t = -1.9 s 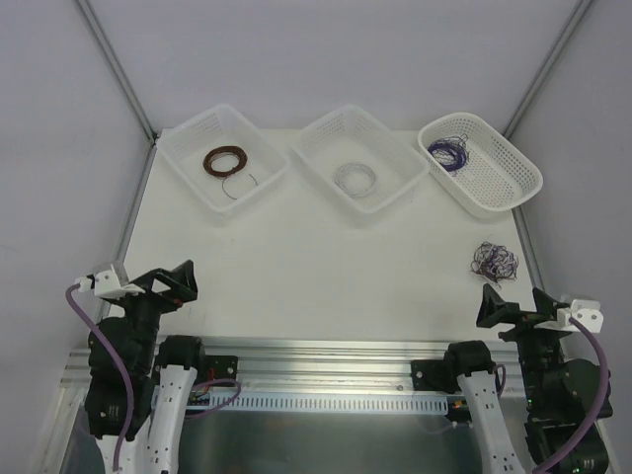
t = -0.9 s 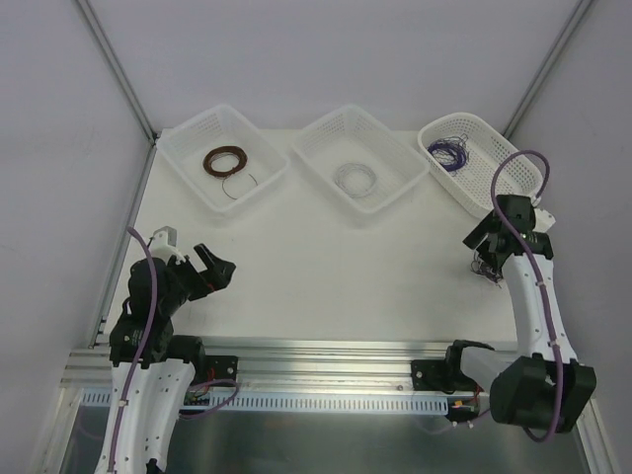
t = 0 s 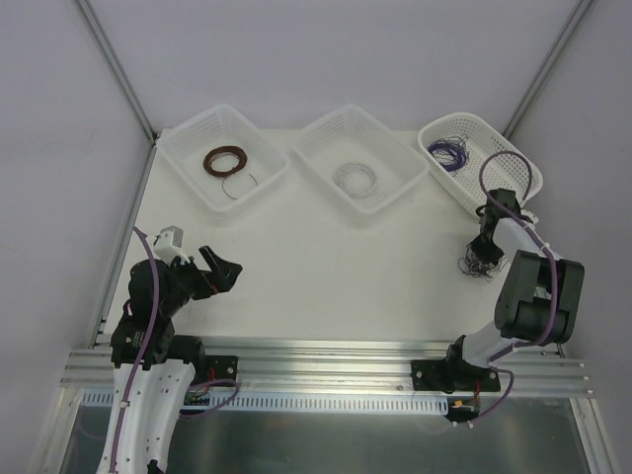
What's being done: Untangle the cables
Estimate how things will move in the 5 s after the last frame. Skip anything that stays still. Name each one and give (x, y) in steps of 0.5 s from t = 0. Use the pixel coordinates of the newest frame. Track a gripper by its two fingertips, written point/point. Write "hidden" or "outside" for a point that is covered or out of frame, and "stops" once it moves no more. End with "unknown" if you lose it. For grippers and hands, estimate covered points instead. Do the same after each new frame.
tangled cable bundle: (482, 261) (381, 257) (346, 278) (332, 287) (332, 287) (332, 287) (332, 287) (334, 286) (355, 279) (390, 274) (400, 279)
thin white cable: (482, 261) (381, 257) (344, 276) (329, 284) (329, 284) (329, 284) (329, 284) (325, 280) (308, 262) (249, 229) (167, 213)
thin white cable: (482, 261) (381, 257) (346, 278) (332, 287) (332, 287) (332, 287) (332, 287) (334, 286) (356, 279) (393, 274) (403, 279)
thin white cable: (482, 261) (381, 257) (346, 278) (332, 287) (332, 287) (332, 287) (332, 287) (334, 286) (355, 279) (390, 274) (400, 279)
thin white cable: (482, 261) (381, 257) (346, 278) (332, 287) (332, 287) (332, 287) (332, 287) (334, 286) (356, 279) (393, 274) (403, 279)
thin purple cable: (482, 261) (381, 257) (346, 278) (332, 287) (332, 287) (332, 287) (332, 287) (334, 286) (355, 279) (390, 274) (400, 279)
robot's left gripper: (211, 271)/(240, 264) (215, 272)/(242, 265) (226, 273)/(252, 268) (264, 285)/(291, 288) (293, 281)/(315, 291) (303, 277)/(315, 284) (311, 283)/(312, 284) (312, 278)/(313, 278) (277, 241)/(278, 241) (209, 211)/(210, 211) (138, 201)/(140, 200)
robot's right gripper: (484, 260)/(484, 260) (380, 253)/(381, 253) (325, 291)/(341, 277) (336, 278)/(366, 263) (362, 274)/(394, 270) (353, 276)/(384, 272) (339, 282)/(369, 282) (335, 286)/(350, 287) (371, 282)/(371, 282) (412, 276)/(412, 276) (425, 282)/(425, 282)

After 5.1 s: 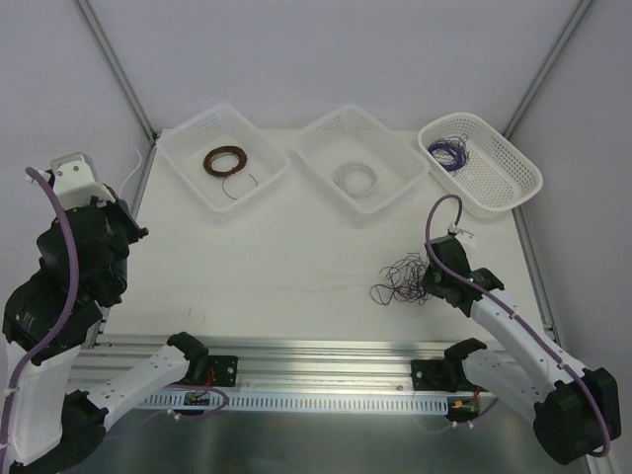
tangled cable bundle: (403, 280) (408, 283) (402, 291) (402, 291) (402, 291) (402, 291) (402, 291) (402, 291) (391, 289) (375, 285) (375, 285)
thin white cable: (144, 209) (168, 208) (248, 147) (308, 79) (337, 81) (346, 127) (354, 173) stops
thin white cable: (406, 280) (411, 283) (405, 291) (405, 291) (405, 291) (405, 291) (405, 291) (405, 291) (402, 290) hidden (380, 286)
thin white cable: (403, 280) (408, 283) (402, 291) (402, 291) (402, 291) (402, 291) (402, 291) (402, 291) (399, 290) hidden (375, 285)
thin white cable: (406, 280) (411, 283) (405, 291) (405, 291) (405, 291) (405, 291) (405, 291) (405, 291) (402, 290) hidden (379, 286)
thin purple cable: (403, 280) (408, 283) (402, 291) (402, 291) (402, 291) (402, 291) (402, 291) (402, 291) (391, 289) (377, 286) (377, 286)
robot's left gripper: (122, 199)/(123, 199) (154, 198)/(155, 198) (221, 137)/(222, 137) (306, 65)/(307, 65) (327, 18)/(328, 19) (350, 101)/(351, 101) (331, 166)/(355, 170) (310, 210)/(340, 219) (284, 281)/(313, 285) (290, 289)/(319, 291) (294, 291)/(324, 294)
robot's right gripper: (428, 283)/(428, 283) (428, 280)/(430, 281) (398, 272)/(428, 276) (403, 267)/(434, 269) (407, 273)/(438, 273) (410, 283)/(441, 283) (409, 281)/(441, 284) (408, 284)/(439, 291) (385, 297)/(398, 298) (368, 288)/(385, 288) (405, 282)/(416, 282)

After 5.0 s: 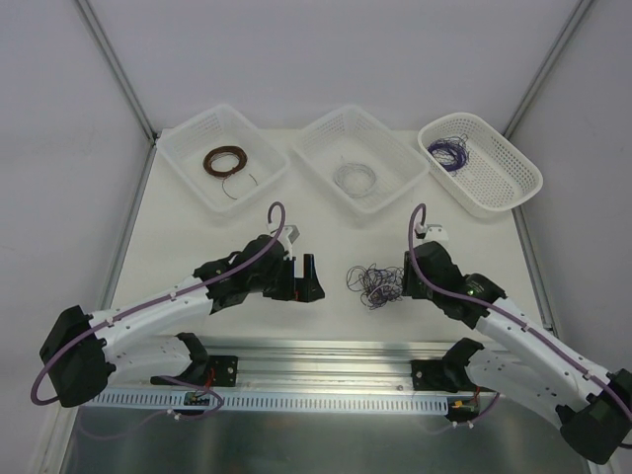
tangled cable bundle: (375, 285) (375, 285) (375, 285) (372, 284) (367, 280) (363, 284) (368, 280) stops
thin white cable: (380, 286) (380, 286) (380, 286) (376, 286) (370, 280) (362, 270) (362, 228) (377, 192) (355, 207) (353, 208) (355, 188)
thin white cable: (375, 285) (375, 285) (375, 285) (372, 284) (367, 280) (363, 284) (366, 279) stops
thin white cable: (379, 286) (379, 286) (379, 286) (375, 286) (370, 282) (366, 284) (372, 280) stops
robot's left gripper: (294, 291)/(324, 294) (295, 292)/(325, 296) (297, 294)/(327, 297) (298, 292)/(328, 296) (299, 291)/(328, 295) (299, 289)/(328, 293) (297, 287)/(327, 291) (295, 286)/(325, 290) (320, 267)/(346, 284) (332, 251)/(354, 266) (345, 256)/(345, 257)
robot's right gripper: (404, 281)/(415, 281) (395, 286)/(404, 285) (392, 287)/(398, 286) (391, 291)/(395, 290) (366, 276)/(366, 276) (354, 245)/(354, 245) (364, 195)/(364, 195) (401, 154)/(401, 154) (376, 198)/(376, 198) (379, 199)/(379, 199) (387, 211)/(389, 211)

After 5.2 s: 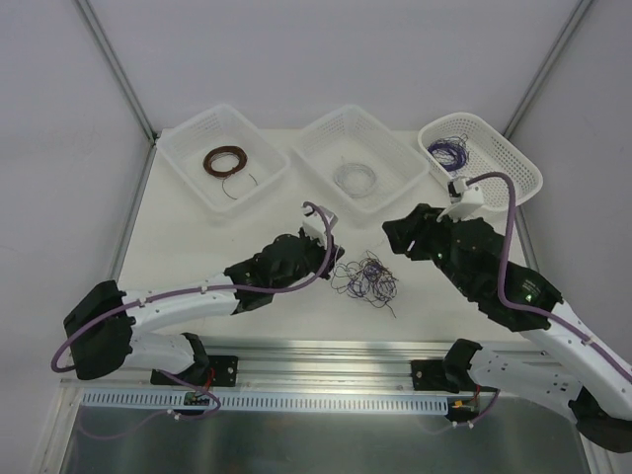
thin white cable: (361, 276) (336, 248) (310, 219) (283, 190) (326, 109) (351, 157) (356, 176) stops
robot's left gripper: (344, 249)/(344, 249) (335, 213)/(336, 213) (287, 182)/(288, 183) (262, 143)/(264, 143) (316, 83)/(318, 84) (347, 100)/(358, 102) (314, 149)/(347, 158) (314, 244)/(345, 252) (324, 263)/(355, 270) (336, 266)/(366, 271) (351, 274)/(370, 276)
robot's right gripper: (386, 223)/(404, 223) (387, 263)/(413, 262) (380, 278)/(405, 277) (383, 278)/(414, 278) (397, 277)/(431, 277) (402, 282)/(436, 281) (394, 282)/(428, 280) (389, 280)/(410, 278) (374, 280)/(384, 280) (376, 282)/(376, 282) (374, 275)/(374, 275)

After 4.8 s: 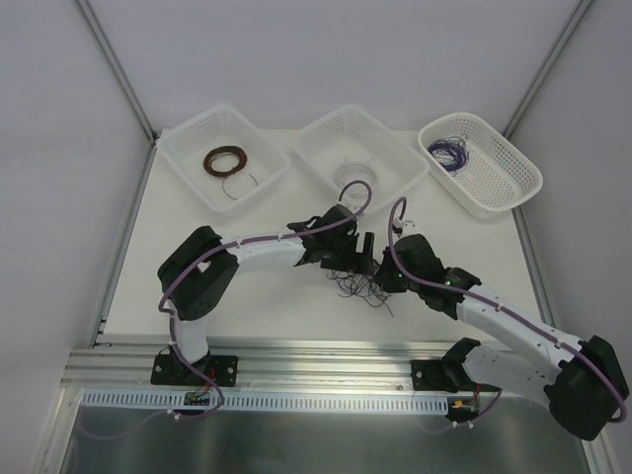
tangled cable bundle: (361, 277) (352, 272) (311, 260) (271, 262) (270, 262) (300, 277) (298, 282) stops
thin white cable: (370, 278) (376, 270) (403, 253) (463, 245) (458, 248) (401, 203) (374, 155) (356, 178) stops
thin purple cable: (367, 280) (358, 274) (319, 261) (280, 263) (278, 262) (308, 277) stops
robot's left gripper: (346, 269)/(374, 273) (353, 272)/(354, 272) (292, 261)/(293, 261) (247, 265)/(248, 265) (251, 266)/(252, 265) (284, 283)/(289, 284) (269, 287)/(298, 290) (265, 285)/(297, 287) (265, 287)/(295, 287) (269, 288)/(294, 287) (274, 288)/(296, 286)
robot's right gripper: (375, 278)/(375, 278) (381, 267)/(381, 267) (431, 244)/(431, 244) (476, 237)/(476, 237) (475, 230)/(475, 230) (412, 180)/(412, 180) (380, 124)/(381, 124) (363, 170)/(391, 167) (348, 240)/(373, 236) (326, 271)/(344, 267) (304, 275)/(316, 272)

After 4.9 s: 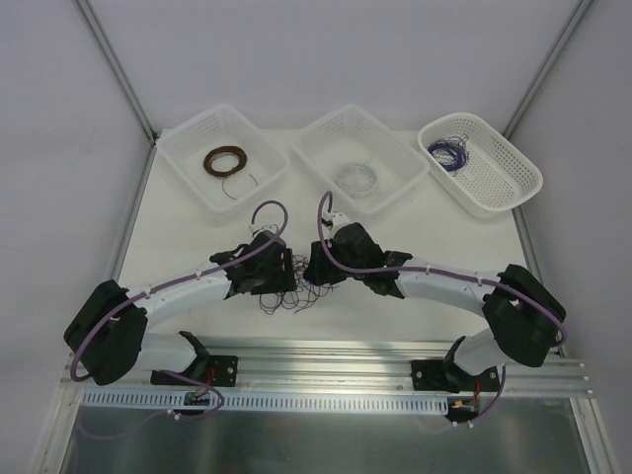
thin purple cable: (308, 279) (308, 279) (317, 269) (358, 274) (406, 283) (411, 285) (415, 287) (414, 291) (439, 225) (485, 169) (485, 170)
robot's left gripper: (274, 288)/(296, 286) (278, 288)/(294, 286) (282, 288)/(289, 287) (285, 287)/(288, 286) (283, 284)/(286, 283) (275, 284)/(283, 283) (262, 274)/(293, 270) (240, 242)/(275, 242) (213, 241)/(251, 243) (205, 240)/(244, 241) (208, 244)/(246, 247)
robot's right gripper: (304, 275)/(317, 270) (304, 277)/(306, 276) (331, 259)/(331, 259) (394, 232)/(394, 232) (393, 282)/(403, 282) (392, 279)/(411, 279) (390, 286)/(401, 285) (392, 283)/(392, 283) (423, 202)/(423, 202) (496, 134)/(496, 134) (489, 127)/(512, 136)

